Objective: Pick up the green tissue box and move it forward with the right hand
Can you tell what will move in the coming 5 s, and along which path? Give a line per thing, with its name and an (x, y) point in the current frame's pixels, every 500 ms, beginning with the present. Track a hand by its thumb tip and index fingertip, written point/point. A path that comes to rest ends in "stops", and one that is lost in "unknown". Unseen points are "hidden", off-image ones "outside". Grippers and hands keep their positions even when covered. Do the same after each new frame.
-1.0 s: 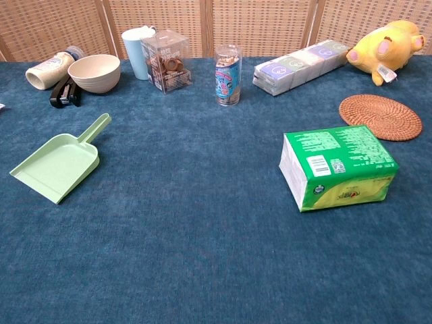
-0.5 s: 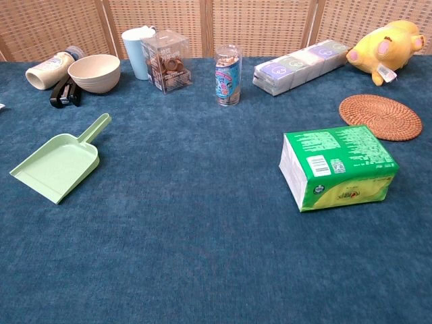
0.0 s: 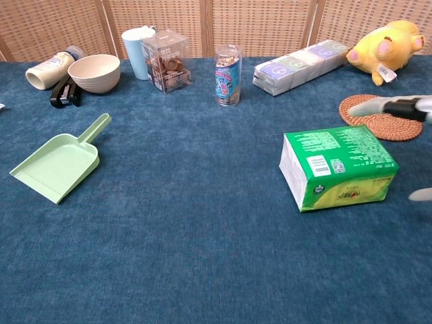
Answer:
green tissue box: (337, 167) (339, 171) (336, 178) (336, 181) (321, 159) (316, 153) (318, 154) (321, 165) (321, 156) (315, 135) (310, 132)
right five-fingered robot hand: (410, 197)/(349, 112) (372, 192)/(327, 138) (368, 193)/(324, 142) (363, 183)/(323, 146) (356, 155)/(317, 107) (353, 163)/(309, 104) (338, 160)/(312, 122) (337, 161)/(313, 131) (337, 145)/(314, 108) (335, 122)/(315, 70) outside

